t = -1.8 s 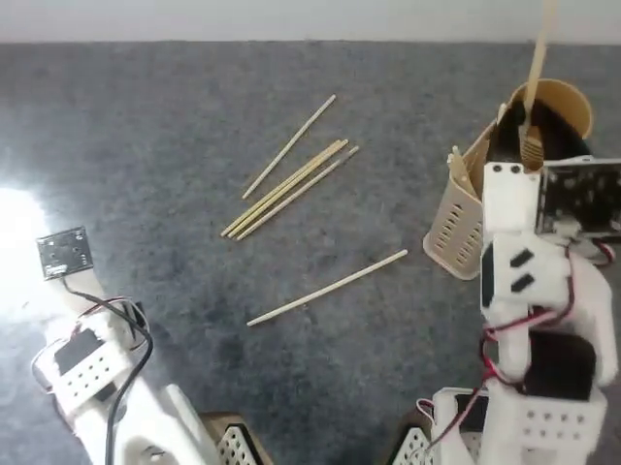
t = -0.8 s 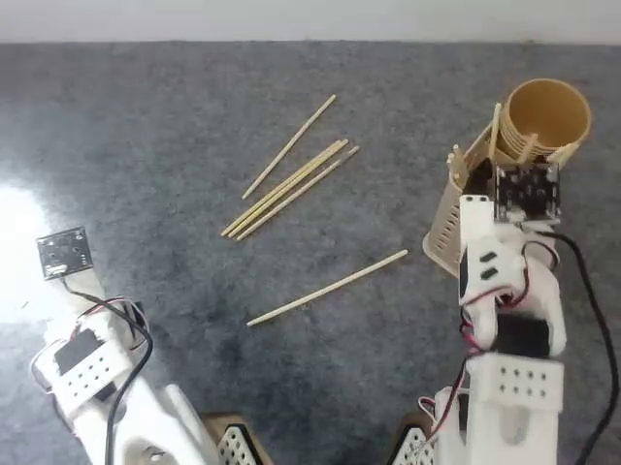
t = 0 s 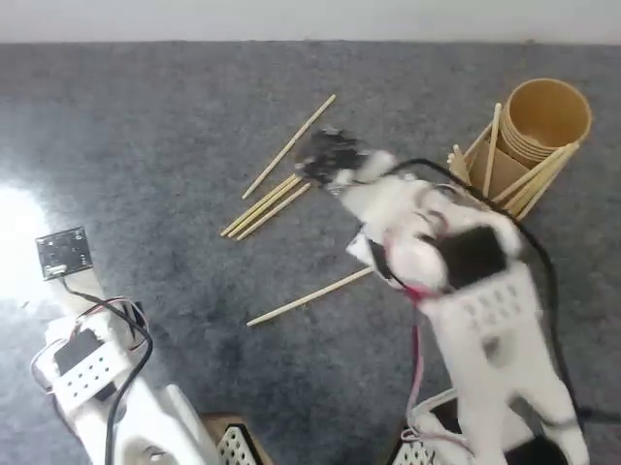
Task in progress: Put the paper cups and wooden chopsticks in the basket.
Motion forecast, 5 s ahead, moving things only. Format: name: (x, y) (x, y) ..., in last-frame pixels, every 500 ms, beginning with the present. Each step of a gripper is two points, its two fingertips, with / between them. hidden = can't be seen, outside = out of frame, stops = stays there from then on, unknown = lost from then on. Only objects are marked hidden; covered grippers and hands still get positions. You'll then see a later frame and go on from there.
wooden chopstick: (327, 288) (327, 288) (328, 293) (327, 291) (325, 289) (324, 287) (323, 282) (367, 167) (455, 85) (499, 76) (511, 136)
right gripper: (357, 232)/(378, 201) (324, 296)/(322, 265) (324, 304)/(320, 279) (322, 301)/(318, 284) (318, 295)/(315, 286) (317, 293)/(315, 285) (314, 288)/(312, 279) (369, 178)/(374, 169) (453, 94)/(464, 91) (491, 97)/(504, 97) (500, 145)/(520, 147)

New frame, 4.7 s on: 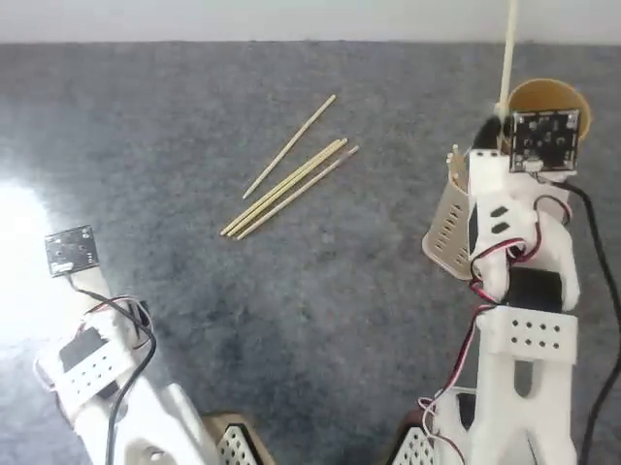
wooden chopstick: (506, 85) (515, 171) (507, 170) stops
wooden chopstick: (281, 188) (281, 188) (281, 188) (281, 188) (281, 188) (281, 188) (281, 188) (281, 188) (284, 190) (288, 189) (295, 191)
wooden chopstick: (288, 189) (288, 189) (288, 189) (288, 189) (288, 189) (288, 189) (288, 189) (288, 189) (290, 190) (292, 190) (301, 196)
left gripper: (89, 300)/(122, 294) (89, 300)/(122, 294) (89, 300)/(122, 294) (138, 261)/(171, 266) (186, 221)/(219, 237) (234, 191)/(266, 213) (271, 174)/(301, 197) (270, 181)/(297, 205) (274, 185)/(294, 208) (284, 184)/(293, 198) (296, 188)/(303, 198)
right gripper: (496, 116)/(509, 116) (504, 164)/(528, 168) (513, 175)/(588, 178) (489, 208)/(556, 209) (464, 241)/(523, 240) (452, 252)/(509, 249) (448, 249)/(506, 245) (447, 249)/(506, 245) (444, 249)/(503, 245) stops

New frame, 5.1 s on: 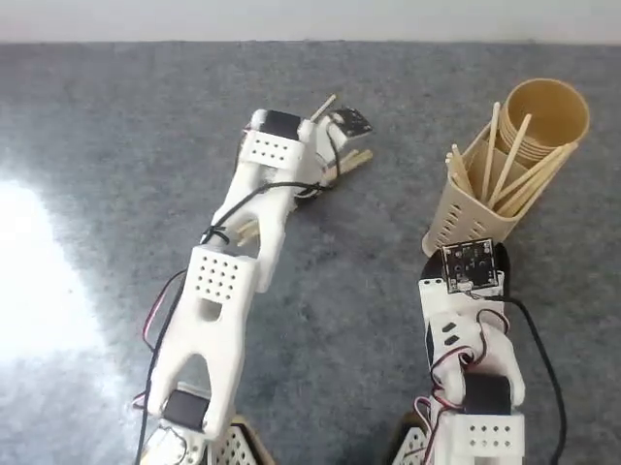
wooden chopstick: (297, 192) (315, 172) (340, 159) (367, 147) (394, 136) (434, 96) (538, 111) (556, 122) (548, 171) (546, 180) (546, 180)
wooden chopstick with dark mark: (308, 195) (320, 193) stops
left gripper: (299, 189)/(306, 199) (301, 174)/(307, 182) (322, 168)/(330, 175) (347, 163)/(357, 170) (371, 159)/(385, 166) (426, 118)/(440, 124) (532, 110)/(543, 118) (552, 110)/(565, 121) (554, 110)/(579, 134) (436, 83)/(469, 108) (305, 150)/(335, 175)
right gripper: (441, 249)/(501, 244) (441, 249)/(501, 244) (463, 261)/(522, 262) (491, 275)/(548, 285) (518, 290)/(575, 307) (517, 290)/(575, 307) (510, 289)/(571, 305) stops

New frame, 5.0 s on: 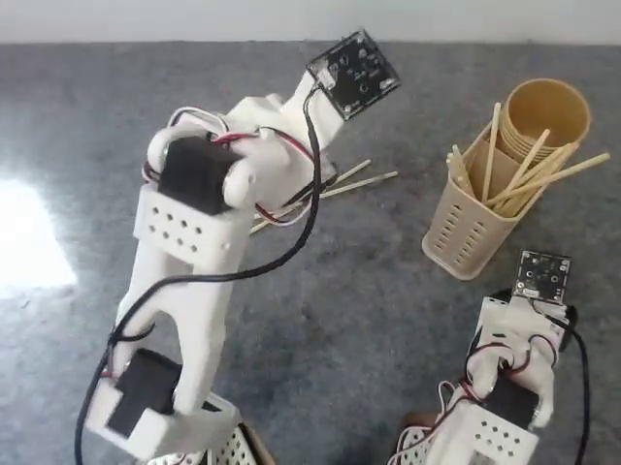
wooden chopstick with dark mark: (322, 196) (322, 196) (322, 196) (322, 191) (324, 191) (324, 183) (336, 155) (349, 108) (350, 72) (300, 57) (251, 53)
left gripper: (305, 150)/(335, 175) (283, 176)/(303, 198) (281, 192)/(298, 212) (286, 186)/(301, 205) (298, 188)/(308, 204) (307, 184)/(313, 194) (315, 162)/(320, 169) (319, 127)/(326, 134) (322, 105)/(329, 111) (281, 89)/(290, 95) (241, 77)/(253, 82)
right gripper: (510, 289)/(571, 305) (510, 289)/(571, 305) (509, 289)/(570, 304) (500, 289)/(563, 299) stops

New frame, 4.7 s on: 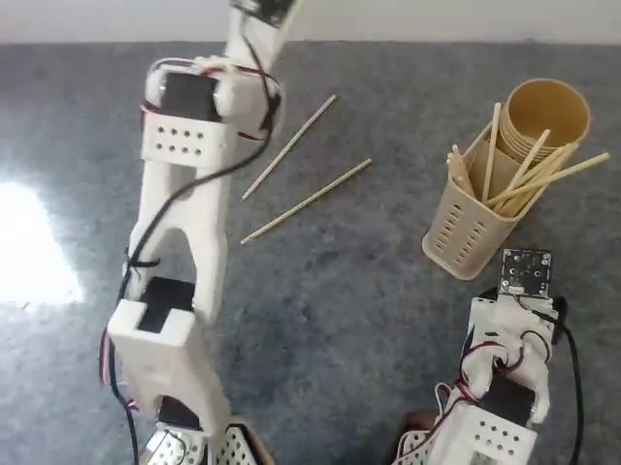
wooden chopstick with dark mark: (275, 53) (236, 53) (286, 75) (337, 96) (414, 106) (533, 100) (527, 162) (515, 183) stops
left gripper: (261, 83)/(271, 88) (228, 74)/(241, 78) (275, 105)/(290, 110) (323, 136)/(338, 142) (398, 145)/(414, 152) (515, 120)/(529, 127) (532, 132)/(559, 146) (531, 122)/(557, 156) (365, 125)/(404, 155) (198, 142)/(250, 163) (195, 191)/(236, 206)
right gripper: (496, 288)/(560, 296) (496, 288)/(560, 296) (496, 288)/(560, 296) (496, 288)/(560, 296) (496, 288)/(560, 296) (496, 288)/(560, 296) (496, 288)/(560, 296) (496, 288)/(560, 296) (482, 283)/(550, 283) (470, 271)/(544, 262) (483, 231)/(565, 218)

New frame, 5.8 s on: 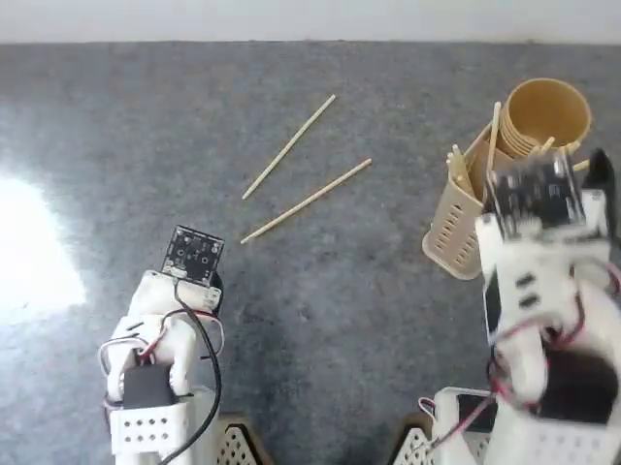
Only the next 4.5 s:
wooden chopstick: (307, 201) (307, 201) (307, 201) (307, 201) (307, 201) (307, 201) (312, 215) (310, 177) (308, 140) (306, 102)
left gripper: (189, 269)/(215, 276) (195, 274)/(221, 281) (201, 278)/(226, 287) (208, 280)/(234, 289) stops
right gripper: (503, 167)/(599, 149) (418, 187)/(468, 162) (333, 207)/(337, 176) (309, 215)/(302, 187) (304, 224)/(298, 198) (306, 222)/(300, 198) (307, 222)/(303, 213) (309, 187)/(309, 178) (310, 153)/(315, 143) (312, 118)/(321, 108)

